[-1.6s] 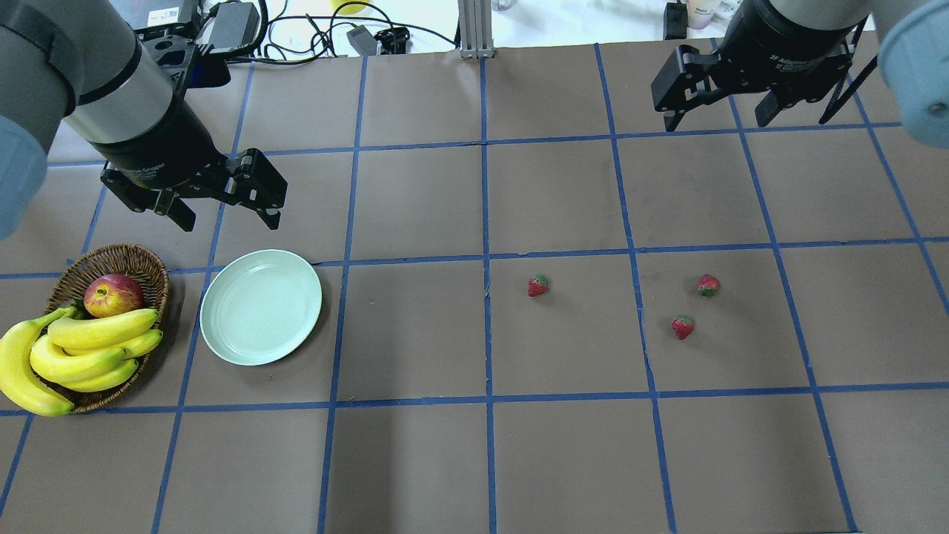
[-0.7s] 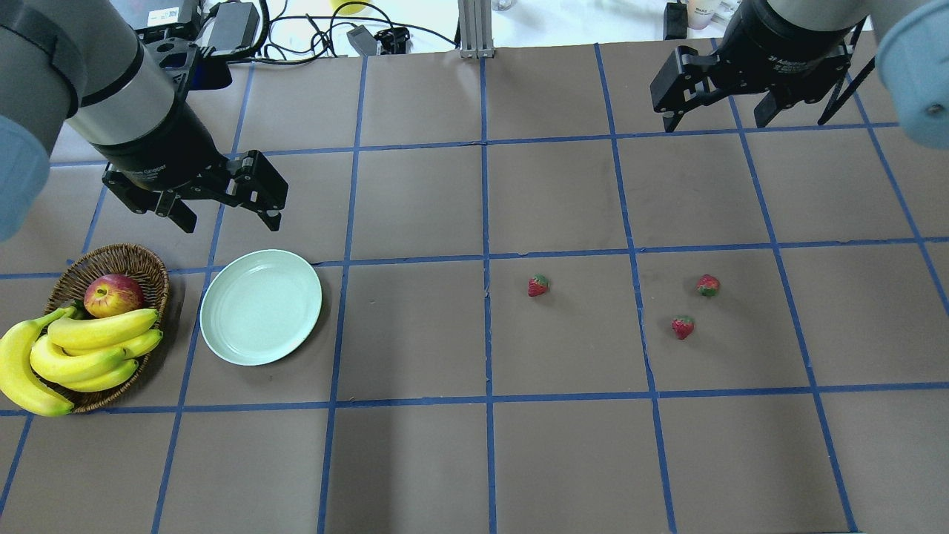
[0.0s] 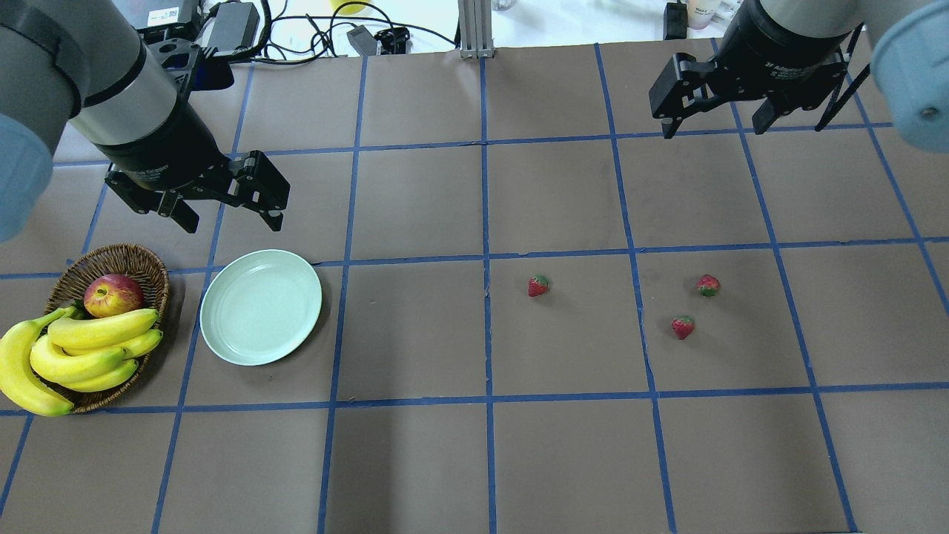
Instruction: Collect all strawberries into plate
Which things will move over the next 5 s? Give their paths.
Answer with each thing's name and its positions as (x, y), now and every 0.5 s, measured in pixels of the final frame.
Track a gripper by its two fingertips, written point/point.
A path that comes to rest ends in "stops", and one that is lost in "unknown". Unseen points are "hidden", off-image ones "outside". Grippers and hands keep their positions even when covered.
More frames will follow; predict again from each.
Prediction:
red strawberry: (538, 285) (538, 285) (538, 285) (538, 285) (538, 285) (538, 285) (512, 277) (463, 285) hidden hidden (460, 276)
robot's right gripper: (684, 134)/(772, 130) (676, 151)/(761, 146) (587, 160)/(658, 159) (531, 222)/(590, 228) (524, 272)/(577, 283) (524, 285)/(567, 295) (531, 290)/(548, 295) (460, 285)/(479, 289) (420, 307)/(439, 311) (406, 279)/(460, 291) (550, 234)/(611, 238)

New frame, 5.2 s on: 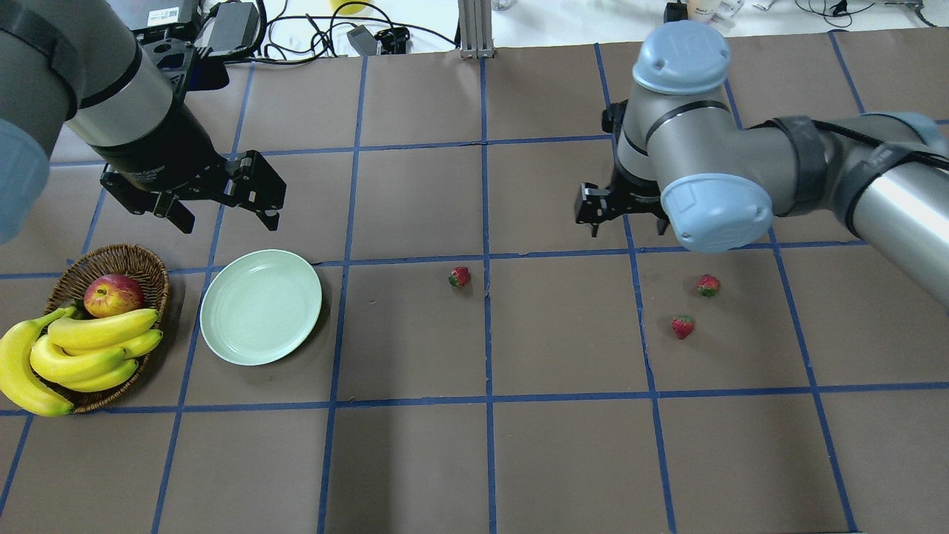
red strawberry: (682, 326) (682, 326) (682, 326) (682, 326) (598, 308) (515, 291) (468, 301) (429, 309) hidden hidden hidden
robot's right gripper: (615, 243)/(679, 242) (666, 306)/(727, 306) (669, 333)/(726, 338) (683, 342)/(708, 345) (648, 323)/(667, 326) (516, 303)/(536, 308) (447, 318)/(465, 325) (425, 318)/(443, 325) (422, 314)/(439, 322) (423, 314)/(451, 326) (449, 291)/(505, 308)

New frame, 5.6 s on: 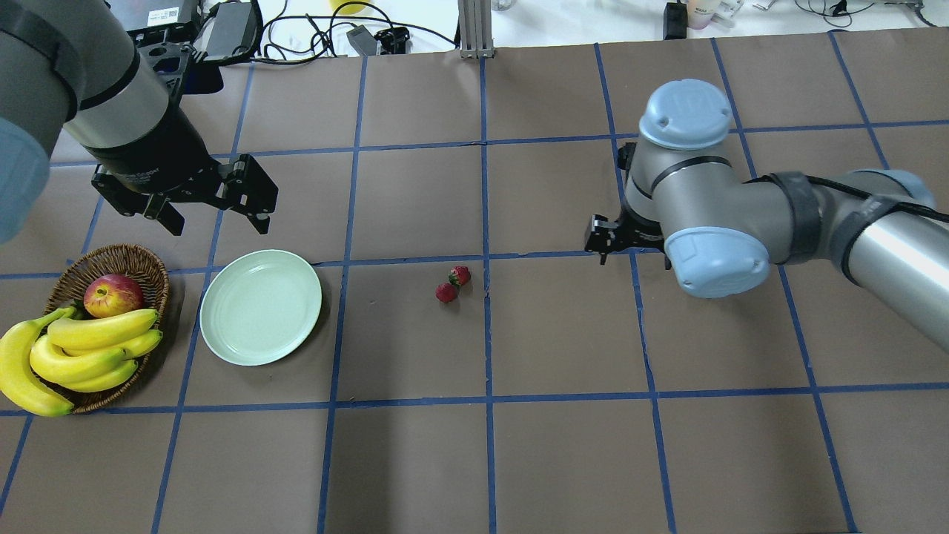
red strawberry: hidden (709, 285) (709, 285) (704, 280) (695, 272) (619, 247) (479, 255) (426, 263) hidden hidden hidden
robot's right gripper: (614, 268)/(676, 274) (694, 279)/(753, 286) (695, 290)/(749, 297) (705, 296)/(741, 300) (706, 290)/(726, 292) (593, 252)/(614, 253) (466, 266)/(487, 270) (399, 284)/(418, 288) (406, 304)/(425, 309) (398, 311)/(444, 320) (414, 297)/(472, 302)

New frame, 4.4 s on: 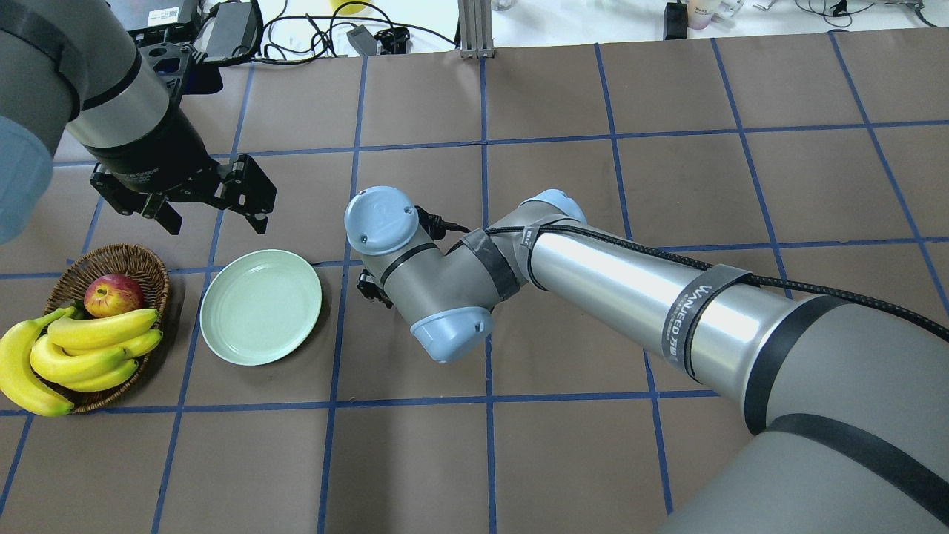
red strawberry: hidden hidden hidden (405, 301) (405, 301) (405, 301) (405, 301) (405, 301) (404, 300) (372, 273) (300, 251)
robot's left gripper: (183, 229)/(262, 228) (184, 232)/(264, 231) (177, 232)/(257, 233) (187, 228)/(264, 228) (266, 243)/(330, 237) (329, 264)/(386, 256) (363, 290)/(416, 285) (379, 298)/(427, 299) (399, 307)/(432, 311) (401, 297)/(418, 299) (307, 252)/(326, 255)
robot's right gripper: (400, 311)/(441, 320) (402, 304)/(458, 310) (495, 255)/(561, 255) (614, 177)/(691, 179) (668, 122)/(756, 122) (691, 122)/(780, 115) (697, 122)/(786, 112) (699, 114)/(788, 104) (695, 108)/(784, 99) (691, 114)/(779, 105) (688, 124)/(774, 116)

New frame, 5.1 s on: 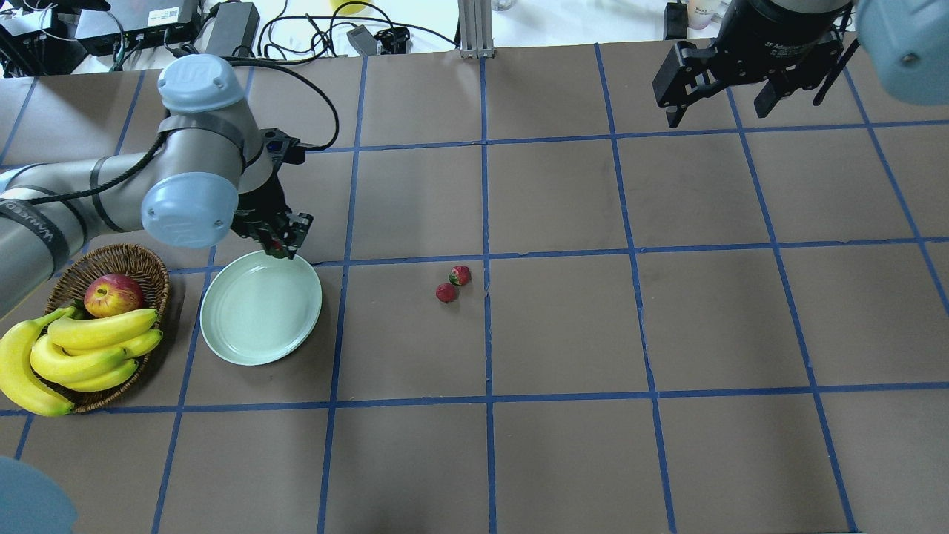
red strawberry: (446, 294) (446, 294) (446, 294) (446, 294) (446, 294) (446, 294) (446, 293) (446, 292) (446, 291) (419, 278) (331, 265)
red strawberry: (279, 249) (231, 282) (221, 304) (226, 297) (231, 292) (231, 292) (231, 292) hidden hidden (231, 292) (231, 292)
robot's left gripper: (288, 252)/(307, 256) (233, 287)/(252, 289) (220, 288)/(259, 292) (229, 261)/(283, 268) (319, 249)/(372, 254) (396, 257)/(449, 262) (426, 279)/(477, 287) (430, 290)/(477, 299) (449, 296)/(466, 299) (425, 283)/(443, 285) (331, 268)/(349, 269)

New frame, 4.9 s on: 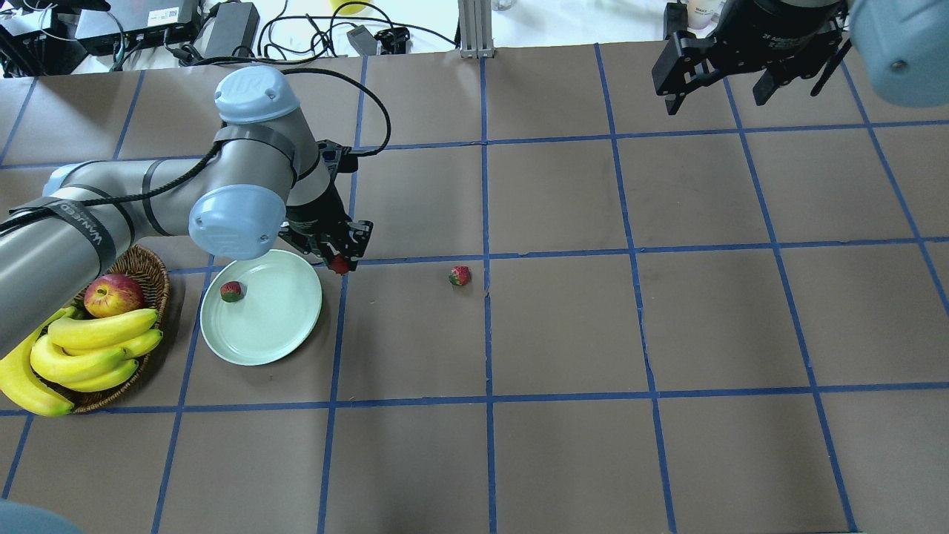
red strawberry: (460, 276) (460, 276) (460, 276) (460, 276) (460, 276) (460, 276) (460, 276) (459, 277) (457, 275) (423, 271) (357, 267)
red strawberry: (340, 264) (267, 269) (250, 295) (240, 322) (232, 335) (228, 329) stops
robot's left gripper: (342, 269)/(360, 269) (259, 276)/(277, 278) (239, 297)/(258, 299) (228, 276)/(278, 280) (310, 253)/(362, 253) (395, 246)/(445, 240) (434, 258)/(482, 255) (450, 274)/(484, 272) (459, 284)/(476, 283) (457, 267)/(474, 266) (374, 253)/(391, 252)

